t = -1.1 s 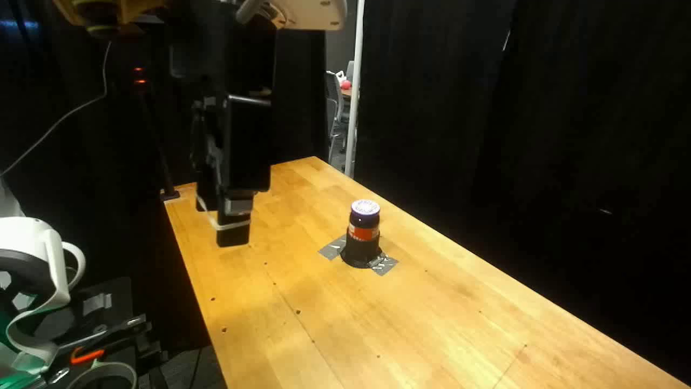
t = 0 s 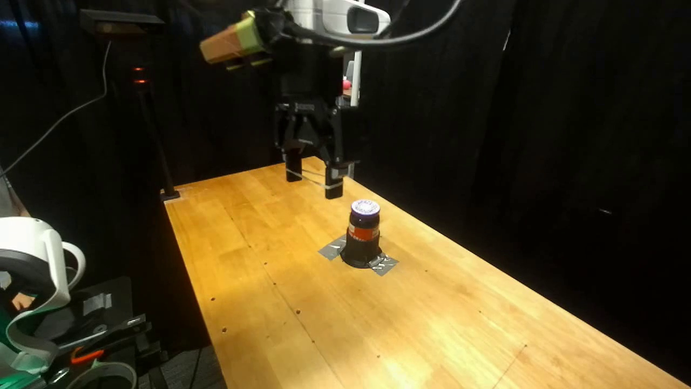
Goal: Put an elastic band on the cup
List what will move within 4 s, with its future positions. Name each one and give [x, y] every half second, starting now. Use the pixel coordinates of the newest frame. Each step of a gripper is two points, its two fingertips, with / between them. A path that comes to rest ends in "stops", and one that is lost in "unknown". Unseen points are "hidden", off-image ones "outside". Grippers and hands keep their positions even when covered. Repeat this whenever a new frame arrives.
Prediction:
white elastic band: [314, 178] [342, 179] [366, 182] [375, 195] [374, 207] [371, 210] [362, 215] [356, 226] [357, 232]
gripper: [334, 198]/[296, 183] [356, 193]/[324, 179] [382, 194]/[353, 181] [392, 207]/[364, 193] [388, 222]/[361, 206] [385, 225]/[358, 208] [375, 230]/[348, 211] [363, 246]/[339, 225] [358, 245]/[349, 237]

